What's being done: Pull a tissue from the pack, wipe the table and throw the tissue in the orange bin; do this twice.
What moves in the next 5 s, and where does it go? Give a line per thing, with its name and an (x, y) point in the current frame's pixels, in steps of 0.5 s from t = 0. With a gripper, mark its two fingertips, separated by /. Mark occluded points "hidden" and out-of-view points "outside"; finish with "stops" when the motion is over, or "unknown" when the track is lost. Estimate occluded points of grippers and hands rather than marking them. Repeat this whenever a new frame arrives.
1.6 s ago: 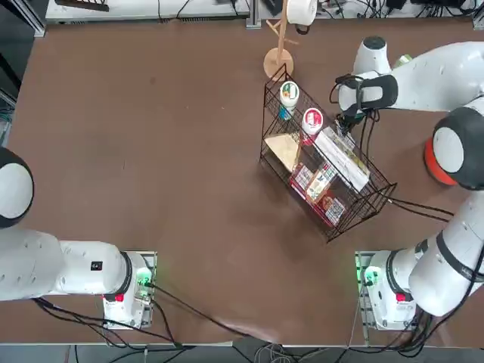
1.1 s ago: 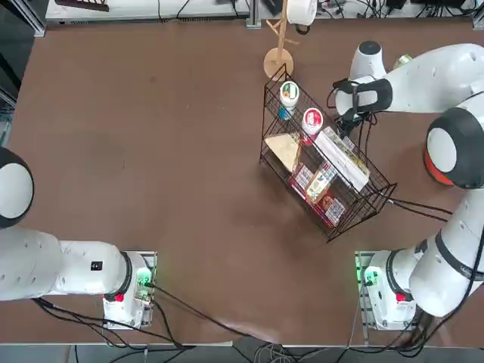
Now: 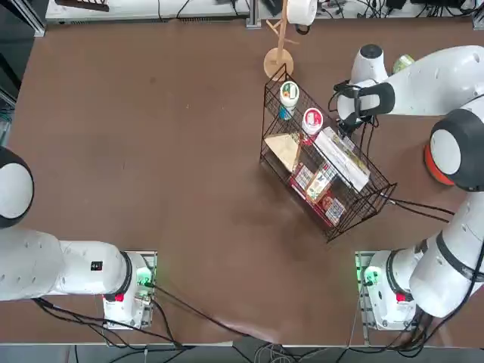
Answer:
white tissue: (345, 144) (350, 145) (351, 146) (349, 146) (342, 143) (334, 139) (336, 136) (344, 134) (346, 134) (338, 134) (343, 125)
right gripper: (343, 138)/(346, 140) (348, 139)/(351, 141) (350, 140)/(353, 141) (347, 140)/(350, 141) (340, 137)/(343, 139) (331, 134)/(334, 135) (335, 131)/(338, 133) (343, 130)/(346, 132) (344, 130)/(347, 132) (337, 130)/(340, 131) (345, 121)/(348, 122)

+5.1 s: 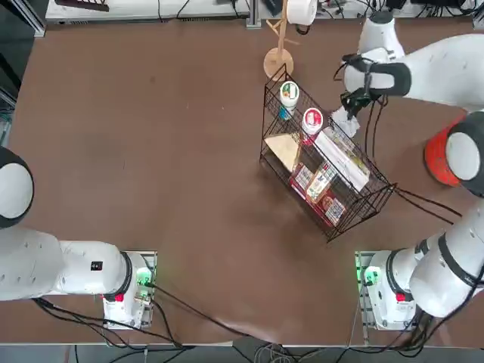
white tissue: (346, 123) (374, 121) (406, 116) (444, 108) (470, 105) (474, 112) (477, 119) (479, 125) (476, 128) (472, 131) hidden
right gripper: (348, 118)/(351, 119) (374, 110)/(377, 112) (407, 105)/(410, 106) (447, 95)/(450, 96) (476, 91)/(479, 92) outside outside outside outside (479, 112)/(482, 116) (478, 91)/(482, 97)

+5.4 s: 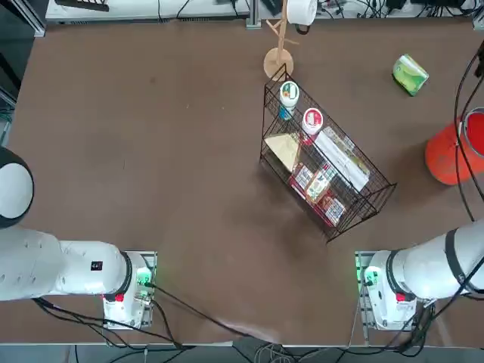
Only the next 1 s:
right gripper: (477, 76)/(482, 82) (462, 37)/(479, 42) (445, 16)/(462, 20)

